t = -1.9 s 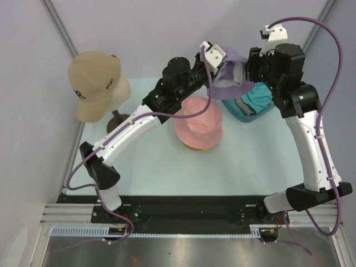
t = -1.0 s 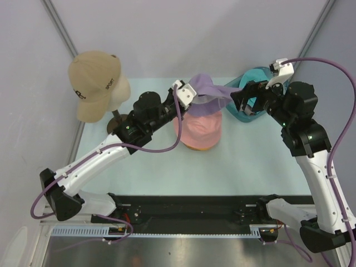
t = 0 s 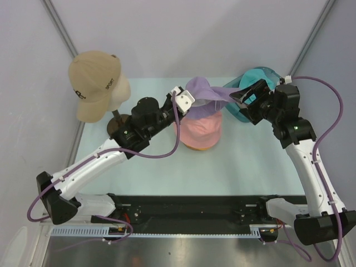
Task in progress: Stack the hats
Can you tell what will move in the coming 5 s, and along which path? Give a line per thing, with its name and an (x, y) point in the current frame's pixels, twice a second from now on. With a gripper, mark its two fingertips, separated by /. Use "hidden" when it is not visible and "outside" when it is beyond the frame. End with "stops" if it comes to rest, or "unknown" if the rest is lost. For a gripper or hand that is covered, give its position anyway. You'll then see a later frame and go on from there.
purple bucket hat: (205, 98) (204, 98) (197, 85) (191, 86) (184, 87) (178, 88) (185, 96) (195, 110) (201, 117) (202, 118) (203, 119)
robot's left gripper: (193, 100)/(193, 100) (189, 102)/(189, 102) (172, 77)/(172, 77) (162, 74)/(162, 74) (155, 79)/(174, 91) (139, 100)/(160, 109) (133, 113)/(154, 118) (143, 101)/(164, 107) (153, 100)/(172, 106) (164, 97)/(183, 101) (162, 101)/(177, 101)
robot's right gripper: (232, 95)/(240, 109) (224, 93)/(224, 93) (209, 69)/(209, 69) (198, 71)/(198, 71) (194, 70)/(194, 70) (186, 62)/(186, 62) (192, 80)/(192, 80) (211, 97)/(211, 97) (219, 109)/(219, 109) (222, 119)/(222, 119) (222, 123)/(222, 123)

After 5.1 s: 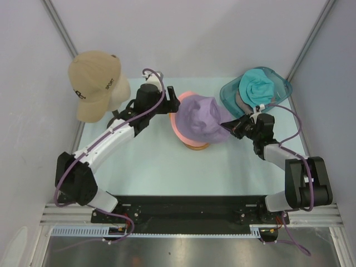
robot's left gripper: (164, 103)/(179, 102) (171, 107)/(183, 106) (168, 103)/(179, 103) (177, 102)/(187, 101) (177, 106)/(186, 104) (180, 105)/(188, 104) (184, 103)/(184, 103) (183, 102)/(183, 102) (175, 106)/(181, 105) (173, 109)/(178, 108) (177, 110)/(179, 109)
robot's right gripper: (222, 124)/(222, 124) (222, 126)/(222, 126) (222, 126)/(222, 126) (223, 118)/(223, 118) (221, 115)/(221, 115) (219, 116)/(219, 116) (219, 116)/(219, 116) (217, 120)/(217, 120) (215, 120)/(215, 120) stops

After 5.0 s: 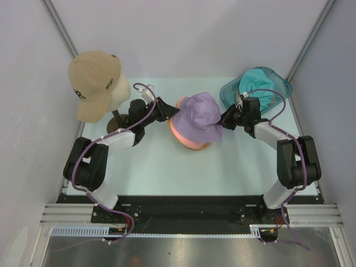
robot's left gripper: (177, 110)/(179, 109) (178, 112)/(178, 112) (169, 121)/(169, 121) (161, 112)/(167, 110) (174, 116)/(179, 114) (178, 112)/(178, 112) (174, 115)/(174, 115) (174, 119)/(174, 119) stops
robot's right gripper: (214, 122)/(214, 122) (214, 122)/(214, 123) (211, 126)/(213, 127) (211, 127)/(212, 128) (211, 128)/(213, 128) (211, 129)/(212, 129) (211, 128)/(212, 129) (216, 126)/(221, 129) (218, 119)/(226, 123) (212, 135)/(214, 136) (221, 127)/(228, 131)

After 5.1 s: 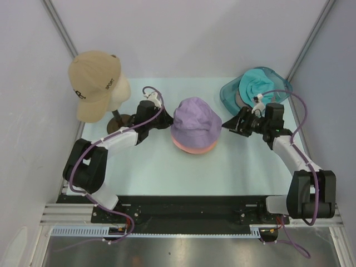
robot's left gripper: (174, 120)/(174, 120) (178, 113)/(178, 113) (180, 111)/(180, 111) (187, 109)/(187, 109) (188, 108)/(188, 108) (185, 108)/(186, 108) (162, 102)/(176, 100) (158, 126)/(168, 120) (169, 126)/(172, 123) (167, 130)/(167, 130) (169, 131)/(169, 131)
robot's right gripper: (222, 125)/(229, 129) (218, 115)/(222, 120) (210, 116)/(213, 121) (218, 105)/(221, 110) (213, 108)/(215, 112) (212, 118)/(212, 118) (213, 125)/(213, 125) (209, 128)/(209, 128) (208, 129)/(208, 129) (211, 128)/(211, 128) (212, 130)/(212, 130)

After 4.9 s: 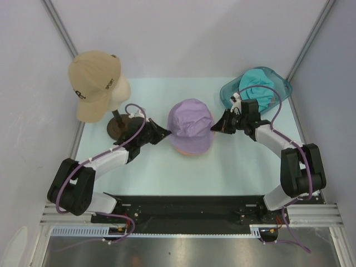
teal bucket hat: (256, 90) (256, 90) (256, 90) (256, 90) (256, 90) (256, 90) (256, 89) (247, 88) (233, 87) (226, 89) (224, 102)
robot's left gripper: (170, 132)/(170, 132) (169, 128)/(169, 128) (151, 131)/(166, 123) (139, 127)/(155, 120) (137, 130)/(154, 123) (138, 125)/(155, 118) (134, 121)/(152, 115) (139, 112)/(157, 108) (176, 92)/(189, 89) (188, 88)/(197, 83) (199, 92)/(208, 86)
robot's right gripper: (212, 129)/(212, 129) (213, 132)/(213, 132) (232, 121)/(242, 126) (251, 96)/(263, 100) (248, 88)/(258, 91) (251, 97)/(256, 98) (254, 98)/(254, 98) (265, 68)/(265, 68) (246, 73)/(246, 73) (237, 76)/(237, 76) (231, 86)/(231, 86)

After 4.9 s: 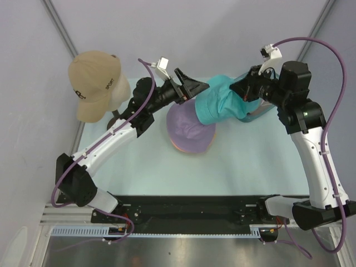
teal bucket hat: (224, 101) (221, 106) (217, 111) (200, 116) (192, 119) (189, 120) stops
robot's left gripper: (199, 90)/(208, 85) (201, 92)/(209, 86) (201, 101)/(201, 101) (186, 105)/(186, 105) (172, 111)/(172, 111) (166, 116)/(166, 116) (167, 118)/(167, 118) stops
robot's right gripper: (231, 86)/(231, 86) (229, 87)/(229, 87) (224, 94)/(224, 94) (210, 97)/(210, 97) (195, 100)/(203, 98) (215, 97)/(228, 99) (214, 112)/(222, 114) (211, 113)/(216, 114) (211, 116)/(213, 117) (209, 119)/(212, 121) (209, 120)/(209, 120)

